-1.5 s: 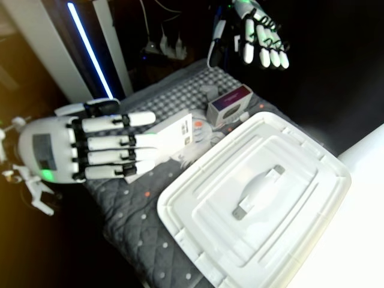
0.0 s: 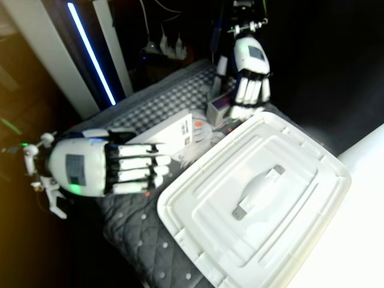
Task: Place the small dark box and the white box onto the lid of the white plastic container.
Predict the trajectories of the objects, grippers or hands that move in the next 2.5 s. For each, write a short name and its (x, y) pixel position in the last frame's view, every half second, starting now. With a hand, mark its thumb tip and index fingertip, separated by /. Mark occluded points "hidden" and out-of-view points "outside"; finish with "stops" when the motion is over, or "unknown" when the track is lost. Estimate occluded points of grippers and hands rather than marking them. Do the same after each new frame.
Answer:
small dark box: (230, 106) (240, 104) (250, 103) (263, 117) (278, 142) (294, 167)
flat white box: (158, 146) (165, 142) (172, 139) (180, 149) (189, 168) (197, 188)
left robot hand: (134, 136)/(166, 148) (138, 134)/(168, 143) (141, 133)/(171, 137) (147, 127)/(182, 130) (155, 119)/(199, 121) (162, 111)/(217, 112)
right robot hand: (214, 98)/(233, 116) (226, 92)/(242, 111) (239, 87)/(251, 105) (241, 87)/(265, 102) (238, 90)/(282, 99) (234, 94)/(300, 97)

